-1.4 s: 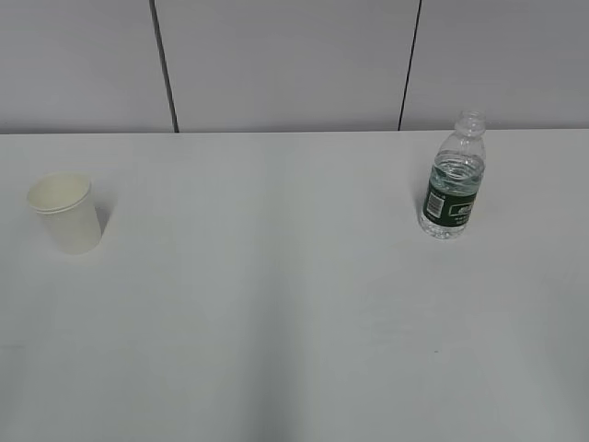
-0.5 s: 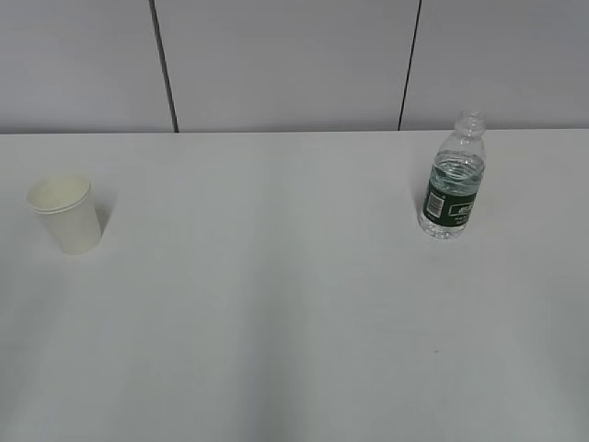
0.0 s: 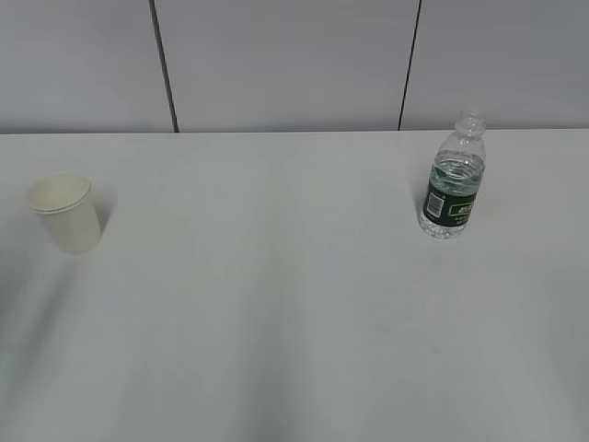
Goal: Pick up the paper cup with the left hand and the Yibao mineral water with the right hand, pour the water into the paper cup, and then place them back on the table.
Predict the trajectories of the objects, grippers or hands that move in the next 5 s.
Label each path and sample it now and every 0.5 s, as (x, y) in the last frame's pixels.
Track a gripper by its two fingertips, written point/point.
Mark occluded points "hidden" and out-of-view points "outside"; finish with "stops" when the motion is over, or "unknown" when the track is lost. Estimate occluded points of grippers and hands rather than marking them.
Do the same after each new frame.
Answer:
white paper cup: (66, 213) (66, 213) (66, 213) (66, 213) (66, 213) (66, 213) (66, 213) (66, 213) (67, 212) (68, 210) (97, 201)
robot's left gripper: outside outside outside/(39, 255) (11, 247)/(65, 246) (36, 247)/(86, 247) (42, 229)/(91, 227) (57, 223)/(103, 221) (59, 222)/(103, 221) (61, 214)/(106, 212) (68, 217)/(102, 216) (75, 216)/(105, 216)

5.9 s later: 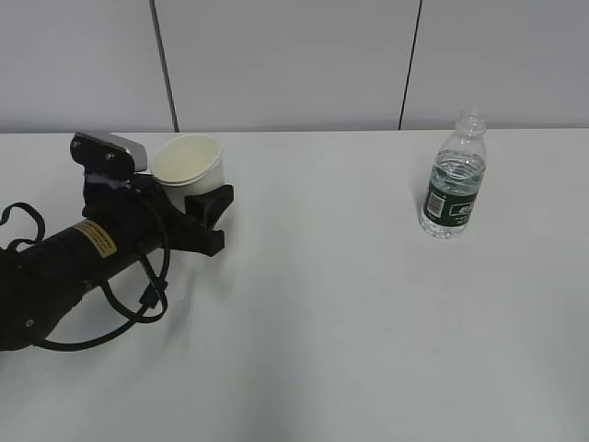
white paper cup: (191, 176) (213, 185) (229, 192) (229, 193) (229, 194) (229, 194) (229, 194) (232, 197) stops
robot's left gripper: (199, 185)/(225, 195) (238, 199)/(264, 213) (238, 202)/(264, 215) (238, 202)/(264, 215) (238, 202)/(263, 215) (238, 204)/(263, 217) stops
robot's right gripper: outside outside outside outside (511, 221)/(563, 207) (466, 215)/(513, 204) (448, 209)/(491, 200) (436, 192)/(477, 183) (422, 182)/(460, 172) (417, 182)/(449, 174) (419, 181)/(448, 173)

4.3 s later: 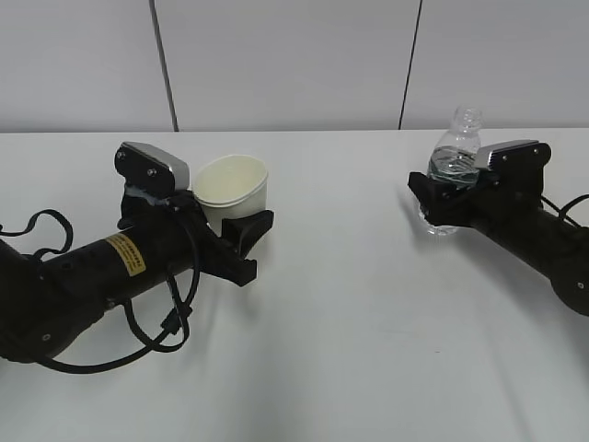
white paper cup: (233, 198) (233, 198) (233, 198) (235, 200) (245, 208) (256, 217) (258, 227) (255, 236) stops
clear water bottle with green label: (451, 174) (451, 174) (450, 174) (440, 173) (393, 163) (346, 154) (321, 158) (308, 168) (308, 156) stops
robot's left gripper: (241, 206)/(266, 220) (241, 206)/(266, 220) (241, 206)/(266, 220) (242, 206)/(267, 221) (254, 214)/(278, 231) (267, 224)/(290, 243) (265, 234)/(288, 254) (259, 243)/(282, 262) (262, 236)/(284, 256) (258, 236)/(281, 255) (257, 238)/(279, 258)
robot's right gripper: (414, 183)/(451, 173) (419, 181)/(448, 174) (419, 181)/(448, 173) (418, 183)/(446, 174) (380, 168)/(407, 155) (316, 161)/(343, 142) (289, 172)/(312, 145) (285, 185)/(304, 152) (282, 167)/(298, 129) (284, 165)/(296, 126) (288, 162)/(298, 122)

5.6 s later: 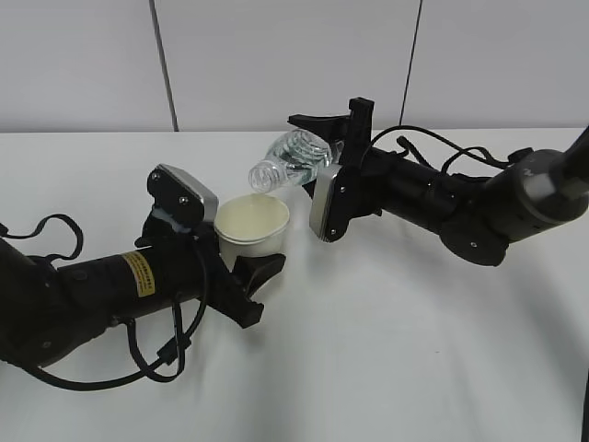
robot's right gripper: (291, 159)/(297, 121) (293, 149)/(299, 112) stops

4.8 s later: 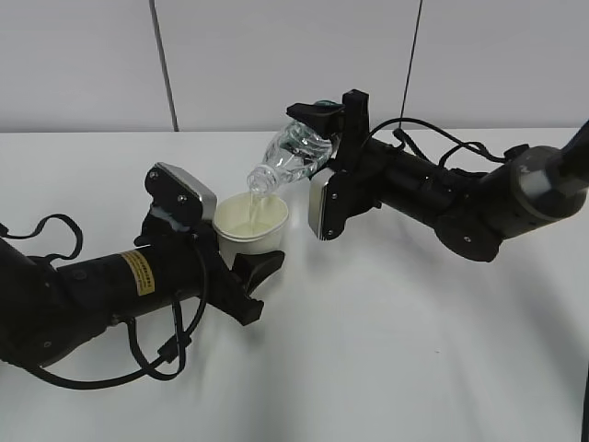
white paper cup: (251, 235) (250, 234) (248, 233) (239, 226) (203, 203) (159, 179) (158, 184) (170, 192) (174, 198) stops
clear water bottle with green label: (298, 146) (299, 145) (302, 142) (309, 135) (322, 133) (348, 138) (397, 143) (404, 151) (404, 153) (404, 154) (406, 161)
robot's left gripper: (254, 240)/(277, 260) (254, 240)/(276, 260) (251, 238)/(274, 257) (247, 235)/(270, 252) (205, 207)/(233, 218) (155, 184)/(184, 191) (159, 191)/(187, 198) (171, 198)/(198, 204) (175, 204)/(202, 210) (170, 205)/(207, 214) (134, 216)/(177, 224)
robot's right gripper: (295, 146)/(297, 111) (296, 147)/(297, 111) (283, 151)/(290, 112) (286, 145)/(309, 111) (295, 141)/(324, 122) (319, 151)/(349, 139) (376, 159)/(407, 150) stops

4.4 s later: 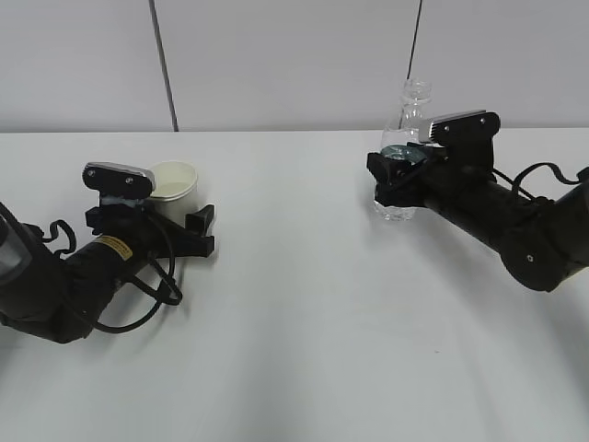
clear water bottle with green label: (404, 153) (406, 160) (407, 167) (405, 171) stops
robot's left gripper: (170, 205)/(208, 214) (142, 221)/(183, 230) (92, 155)/(142, 161) (76, 140)/(128, 144) (76, 141)/(128, 146) (76, 142)/(128, 146) (90, 155)/(141, 161) (41, 228)/(91, 239) outside outside outside
robot's right gripper: (374, 162)/(405, 154) (376, 161)/(408, 153) (380, 166)/(411, 160) (376, 176)/(411, 169) (375, 192)/(413, 183) (382, 220)/(422, 209) (401, 212)/(443, 201) (493, 252)/(547, 231) (561, 365)/outside outside outside

